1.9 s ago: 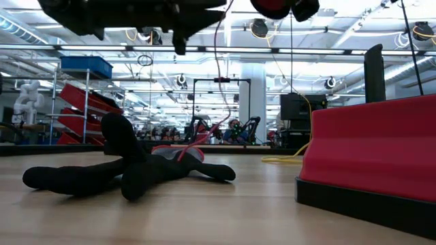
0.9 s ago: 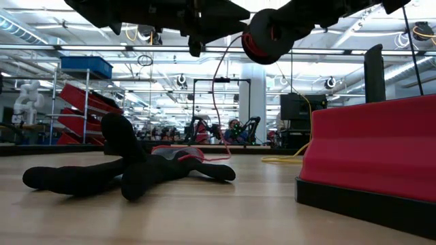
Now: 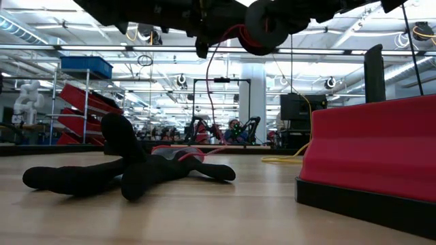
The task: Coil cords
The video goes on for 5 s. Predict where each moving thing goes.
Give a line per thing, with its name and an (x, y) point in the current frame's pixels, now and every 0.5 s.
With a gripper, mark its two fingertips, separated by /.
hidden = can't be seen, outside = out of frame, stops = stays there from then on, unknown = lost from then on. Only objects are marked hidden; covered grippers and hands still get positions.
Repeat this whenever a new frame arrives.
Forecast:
black cord spool: (264, 27) (266, 33) (266, 34) (265, 35) (265, 37) (260, 34) (247, 3) hidden hidden hidden hidden
red cord: (211, 99) (212, 101) (213, 103) (213, 104) (214, 105) (211, 103) (215, 82) (221, 75) (221, 72) (221, 72) (231, 73)
robot's left gripper: (254, 29)/(256, 19) (260, 22)/(264, 12) (258, 32)/(262, 23) (260, 28)/(261, 26) (259, 30)/(260, 29) (254, 24)/(254, 24) outside outside outside outside outside
robot's right gripper: (267, 9)/(267, 9) (269, 13)/(269, 13) (269, 14)/(269, 14) (269, 14)/(269, 14) (268, 15)/(268, 15) (270, 9)/(267, 13) (271, 5)/(270, 10) (230, 4)/(234, 7) (220, 0)/(223, 5) (217, 2)/(219, 5) (217, 18)/(217, 19)

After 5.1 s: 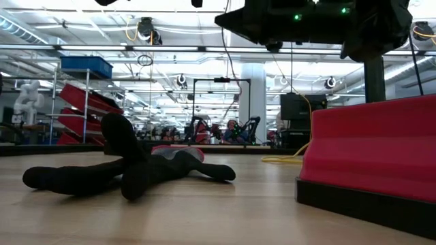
black cord spool: hidden hidden hidden hidden hidden hidden hidden (249, 4) (243, 23) (235, 49) (231, 64)
red cord: (233, 73) (242, 81) (232, 80) (221, 79) (220, 84) (224, 83) (232, 85) (239, 88) (254, 91) (272, 93) (283, 96)
robot's left gripper: outside outside outside outside outside outside outside outside (240, 21)/(240, 21) (229, 50)/(229, 50) (226, 61)/(226, 61)
robot's right gripper: (217, 20)/(217, 21) (223, 21)/(228, 23) (225, 28)/(230, 29) (218, 27)/(222, 30) (221, 32)/(226, 34) (222, 26)/(225, 29) (219, 21)/(221, 23) (226, 41)/(226, 41) (254, 69)/(254, 69) (279, 60)/(279, 60) (264, 33)/(264, 33)

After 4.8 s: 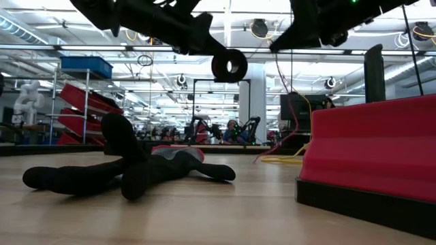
black cord spool: (230, 66) (234, 61) (241, 38) (244, 10) (246, 3) (248, 2) (250, 7) (250, 21) (249, 34) (245, 35) (247, 30)
red cord: (284, 95) (280, 96) (281, 104) (283, 97) (269, 95) (250, 94) (249, 95) (249, 95) (249, 94) (235, 105) (235, 116)
robot's left gripper: (227, 53)/(227, 53) (231, 54)/(231, 54) (234, 30)/(234, 30) outside outside outside outside outside (245, 14)/(245, 14) (239, 23)/(239, 23) (240, 19)/(240, 19)
robot's right gripper: (271, 46)/(271, 46) (258, 42)/(258, 42) (268, 79)/(268, 79) (278, 88)/(279, 88) (272, 53)/(278, 53) (271, 32)/(278, 32) (269, 23)/(278, 23) (271, 25)/(275, 25) (275, 25)/(275, 25) (256, 31)/(256, 31) (257, 75)/(257, 75)

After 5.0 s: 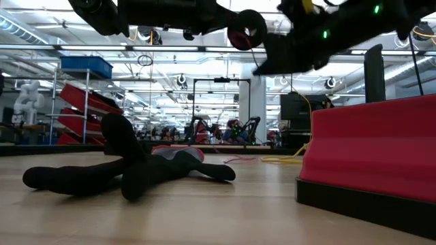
black cord spool: (247, 30) (245, 47) (243, 54) (240, 61) (238, 69) (238, 68) (238, 68) (240, 66) (247, 51) (252, 35) (253, 32)
red cord: (235, 116) (253, 108) (246, 109) (240, 111) (233, 112) (234, 122) (235, 131) (234, 132) (234, 128) (236, 123) (236, 121)
robot's left gripper: (240, 19)/(240, 19) (240, 35)/(240, 35) (236, 53)/(236, 53) (235, 54)/(235, 54) (235, 54)/(235, 54) (235, 54)/(235, 54) (235, 54)/(235, 54) (237, 51)/(237, 51) (242, 40)/(242, 40) (247, 26)/(247, 26) (248, 20)/(248, 20)
robot's right gripper: (257, 75)/(257, 75) (287, 59)/(287, 59) (277, 22)/(277, 22) (258, 8)/(258, 8) (241, 23)/(241, 23) (244, 66)/(244, 69) (277, 43)/(279, 50) (273, 90)/(280, 90) (264, 86)/(269, 88) (262, 77)/(266, 80) (261, 77)/(265, 79)

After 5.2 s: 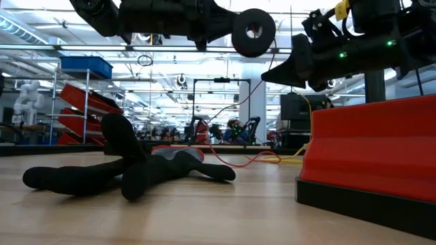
black cord spool: (253, 33) (243, 66) (240, 76) (243, 75) (239, 82) (233, 87) (236, 76) (243, 56) (249, 45) (254, 33) (255, 30)
red cord: (236, 121) (230, 122) (224, 123) (241, 136) (257, 127) (237, 111) (221, 112) (230, 119) (257, 119) (265, 121) (263, 123)
robot's left gripper: (248, 24)/(248, 24) (237, 60)/(237, 60) (239, 63)/(239, 63) (241, 58)/(241, 58) (235, 70)/(235, 70) (231, 73)/(231, 73) (234, 64)/(234, 64) (236, 43)/(236, 43) (242, 32)/(242, 32) (248, 18)/(248, 18) (248, 16)/(248, 16)
robot's right gripper: (263, 78)/(263, 78) (267, 74)/(267, 74) (239, 52)/(239, 52) (264, 123)/(264, 123) (296, 82)/(296, 82) (277, 18)/(277, 18) (245, 54)/(245, 54) (244, 73)/(246, 73) (300, 23)/(306, 22) (290, 32)/(296, 30) (272, 23)/(278, 22)

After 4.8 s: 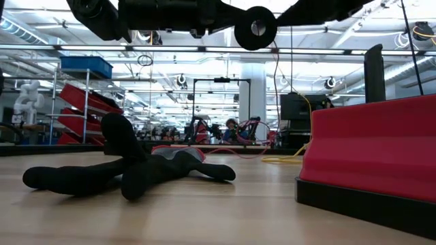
black cord spool: (255, 29) (255, 31) (255, 28) (250, 30) (249, 32) (248, 33) (249, 34) (250, 36) (250, 41) (250, 47) (251, 49)
red cord: (263, 122) (264, 125) (263, 123) (261, 122) (261, 123) (260, 124) (260, 124) (261, 124) (261, 128) (260, 131) (263, 131)
robot's left gripper: (248, 16)/(248, 16) (249, 19)/(249, 19) (248, 16)/(248, 16) (242, 19)/(242, 19) (242, 20)/(242, 20) (242, 23)/(243, 22) (245, 24)/(246, 23) (248, 25)/(249, 24) (251, 28)/(251, 27) (252, 32)/(252, 31) (252, 34)/(252, 34)
robot's right gripper: (277, 23)/(282, 22) (271, 23)/(277, 22) (264, 23)/(272, 22) (258, 33)/(266, 31) (251, 34)/(257, 33) (252, 34)/(254, 33) (254, 34)/(256, 33) (253, 36)/(255, 35) (253, 43)/(255, 42) (252, 48)/(254, 47) (254, 52)/(256, 51)

